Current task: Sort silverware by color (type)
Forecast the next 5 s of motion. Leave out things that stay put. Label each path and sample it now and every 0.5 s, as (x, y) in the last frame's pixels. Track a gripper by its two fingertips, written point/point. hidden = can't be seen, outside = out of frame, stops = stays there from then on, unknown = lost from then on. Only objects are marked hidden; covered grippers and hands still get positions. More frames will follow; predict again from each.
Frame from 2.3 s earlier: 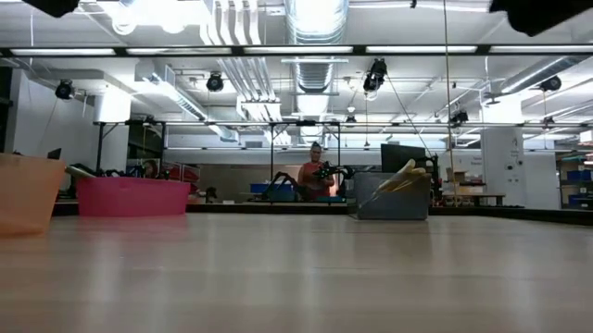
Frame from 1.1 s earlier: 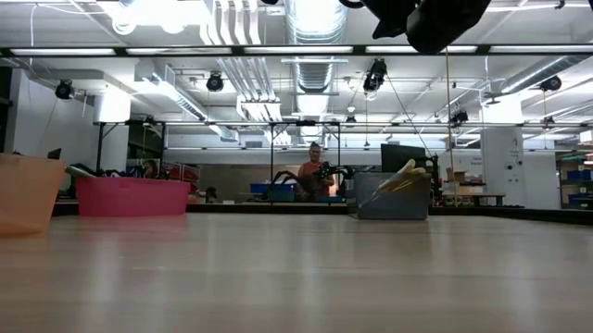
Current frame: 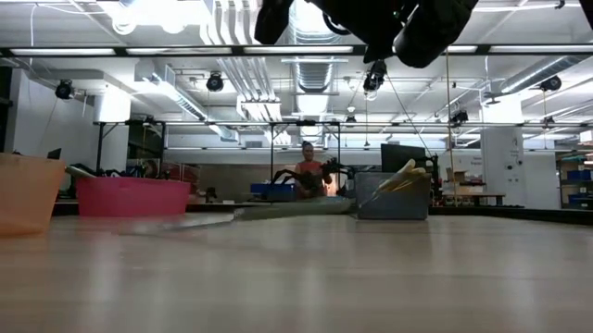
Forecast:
green-handled knife: (239, 218) (228, 224) (218, 229) (214, 228) (211, 226) (218, 188) (236, 115) hidden hidden hidden hidden
robot's left gripper: outside (221, 21)/(221, 21) (200, 162)/(200, 162) (201, 160)/(201, 160) (213, 56)/(213, 56) outside outside outside outside outside outside
robot's right gripper: outside (268, 4)/(258, 48) (304, 172)/(296, 177) (244, 233)/(242, 228) (245, 315)/(245, 313) (221, 236)/(221, 236) (255, 76)/(254, 79) outside outside outside outside

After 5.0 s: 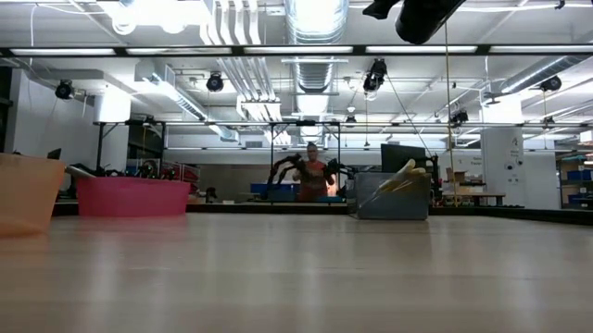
green-handled knife: hidden hidden hidden hidden hidden hidden hidden hidden (208, 33) (166, 95) (151, 142)
robot's left gripper: outside outside outside outside outside outside outside outside outside (180, 78)/(180, 78) (167, 113)/(167, 113)
robot's right gripper: outside outside outside outside outside outside outside outside (251, 22)/(258, 31) (250, 33)/(257, 42) (250, 39)/(257, 47)

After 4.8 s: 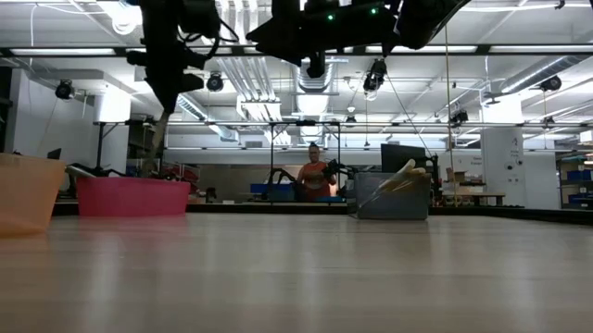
green-handled knife: (156, 141) (144, 143) (151, 153) (222, 190) (267, 220) (275, 221) (275, 221) (275, 221) (276, 224) (286, 225) (288, 224)
robot's left gripper: (169, 111)/(169, 111) (158, 110)/(158, 110) (153, 104)/(153, 104) (198, 21)/(198, 21) (196, 9)/(196, 9) (211, 34)/(211, 34) (220, 8)/(220, 8) (220, 3)/(220, 3) (221, 3)/(221, 3) outside (253, 104)/(253, 104)
robot's right gripper: (250, 37)/(257, 46) (250, 47)/(257, 54) (250, 52)/(257, 59) (245, 60)/(249, 69) (295, 135)/(297, 141) (301, 148)/(298, 149) (293, 203)/(294, 198) (288, 244)/(289, 239) (275, 243)/(275, 242) (306, 130)/(306, 131) (332, 197)/(332, 197)

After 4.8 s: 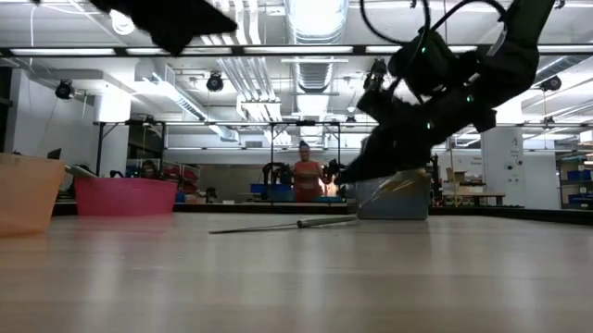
green-handled knife: (289, 225) (287, 224) (293, 231) (293, 231) (293, 231) (287, 228) (282, 179) (289, 94) hidden hidden hidden
robot's left gripper: (234, 22)/(234, 22) (259, 160)/(259, 160) (248, 176)/(248, 176) (256, 201)/(256, 201) (243, 221)/(243, 221) (243, 222)/(243, 222) (241, 167)/(241, 167) outside outside outside outside
robot's right gripper: (333, 180)/(333, 180) (338, 219)/(338, 219) (345, 184)/(345, 185) (336, 202)/(335, 202) (330, 217)/(320, 216) (339, 282)/(327, 279) (337, 280)/(332, 279) (317, 48)/(314, 52) outside outside outside

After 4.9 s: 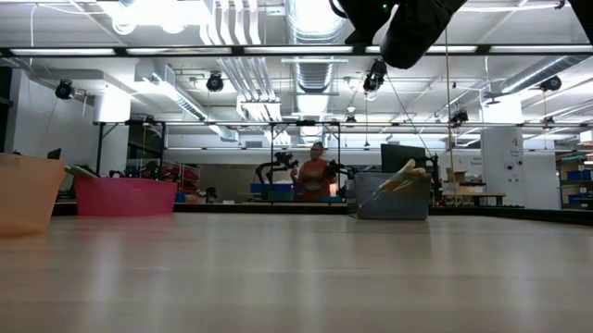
green-handled knife: hidden hidden hidden hidden (176, 45) (158, 77) (138, 123) (111, 141) (107, 149) (109, 155) (106, 160)
robot's left gripper: outside outside outside outside (169, 34)/(170, 34) (160, 83)/(161, 83) (139, 130)/(139, 131) (106, 147)/(106, 148) (108, 158)/(108, 159) (103, 160)/(103, 162) (98, 161)/(99, 163)

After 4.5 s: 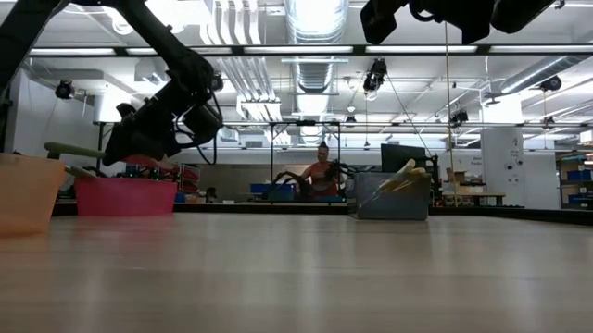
green-handled knife: (109, 155) (106, 160) (102, 165) (98, 169) (103, 175) (109, 181) (113, 186) stops
robot's left gripper: (103, 160)/(103, 162) (98, 161)/(99, 163) (98, 161)/(99, 163) (98, 161)/(99, 163) (101, 158)/(103, 164) (191, 68)/(193, 62) (154, 3)/outside (151, 28)/(151, 28) (142, 58)/(142, 58) (149, 80)/(149, 80) (156, 89)/(156, 89)
robot's right gripper: outside outside outside outside outside outside outside/(407, 1) (446, 15)/(427, 37) (484, 29)/(459, 48) (473, 74)/(454, 86) (456, 130)/(449, 140)

